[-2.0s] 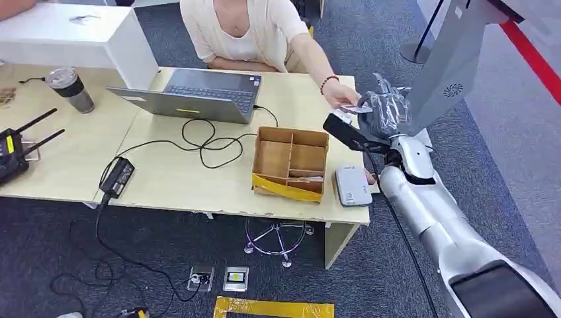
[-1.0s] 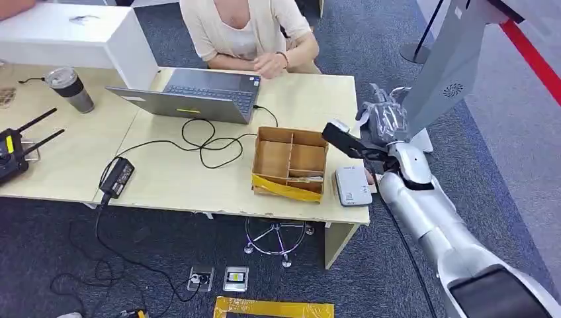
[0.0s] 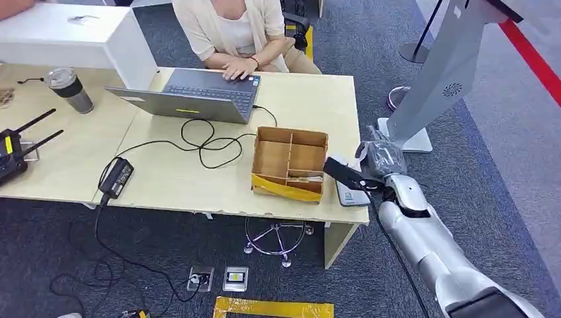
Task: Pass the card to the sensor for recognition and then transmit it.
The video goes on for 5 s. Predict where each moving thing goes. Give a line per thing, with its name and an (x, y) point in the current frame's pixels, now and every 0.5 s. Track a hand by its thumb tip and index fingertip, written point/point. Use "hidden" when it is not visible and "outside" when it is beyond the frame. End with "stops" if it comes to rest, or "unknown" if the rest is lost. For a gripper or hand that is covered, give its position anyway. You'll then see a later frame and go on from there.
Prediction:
white ID card: (360, 156) (355, 163) (349, 171) (351, 174) (357, 176) (365, 178) (367, 153) (368, 127) (367, 107) (350, 103) (328, 93)
right robot hand: (359, 162)/(359, 151) (355, 170)/(353, 157) (351, 177)/(348, 164) (353, 179)/(351, 168) (359, 181)/(357, 171) (366, 184)/(363, 174) (368, 158)/(365, 147) (369, 133)/(367, 121) (367, 113)/(364, 99) (351, 109)/(346, 97) (344, 112)/(339, 87)
human hand (red bracelet) on the right: (227, 66)/(224, 76) (242, 67)/(241, 77) (257, 68)/(259, 79) (265, 79)/(273, 89) (269, 87)/(281, 97) (269, 88)/(281, 97) (282, 85)/(293, 95) (295, 82)/(305, 94) (309, 83)/(317, 93) (327, 98)/(335, 98) (322, 93)/(330, 92)

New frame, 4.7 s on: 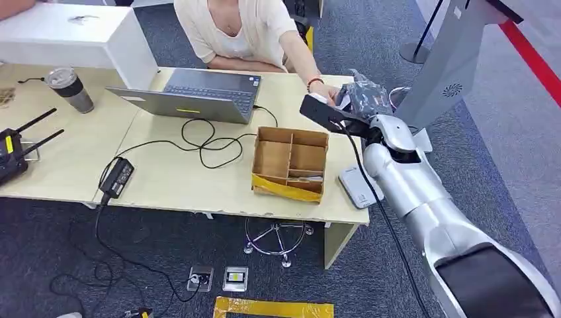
white ID card: (344, 102) (318, 87) (303, 88) (300, 94) stops
grey card reader: (360, 186) (360, 186) (360, 186) (360, 186) (360, 186) (360, 186) hidden (358, 186) (353, 186) (348, 186) (345, 186)
right robot hand: (345, 108)/(338, 96) (343, 114)/(340, 81) (355, 107)/(363, 66) (359, 110)/(378, 65) (350, 124)/(378, 76) (340, 146)/(363, 91) (320, 177)/(328, 124) (291, 220)/(303, 164) (279, 220)/(290, 163) (266, 220)/(276, 162) (259, 217)/(271, 162)
human hand (red bracelet) on the right: (334, 104)/(342, 99) (314, 86)/(322, 88) (300, 82)/(309, 86) (294, 86)/(304, 91) (291, 90)/(304, 97) (292, 91)/(305, 99) (316, 105)/(327, 116) (361, 166)/(375, 183) (341, 150)/(354, 170) (320, 135)/(333, 157) (309, 96)/(336, 117)

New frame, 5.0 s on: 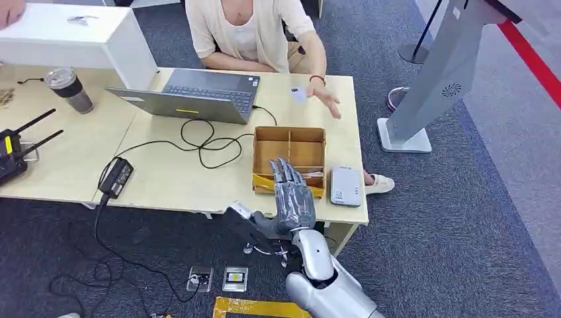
right robot hand: (259, 217)/(271, 162) (272, 203)/(282, 152) (285, 189)/(294, 142) (291, 185)/(298, 143) (291, 185)/(294, 146) (294, 184)/(295, 151) (298, 182)/(299, 153) (303, 181)/(304, 156) (308, 183)/(311, 165) (311, 184)/(313, 169) (314, 173)/(316, 156)
human hand (red bracelet) on the right: (309, 96)/(336, 117) (301, 91)/(324, 105) (293, 86)/(312, 93) stops

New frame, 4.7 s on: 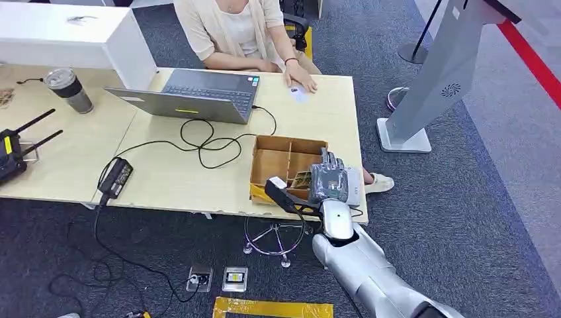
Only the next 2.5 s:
dark patterned card: (304, 179) (310, 161) (318, 138) (321, 107) (315, 81) (315, 79)
right robot hand: (311, 184)/(314, 169) (316, 165)/(318, 147) (323, 142)/(325, 121) (326, 111)/(329, 89) (320, 86)/(322, 62) (321, 85)/(324, 58)
human hand (red bracelet) on the right: (290, 87)/(309, 92) (290, 87)/(309, 92) (293, 83)/(313, 91) (301, 81)/(318, 90) (309, 87)/(317, 88) (309, 83)/(318, 83)

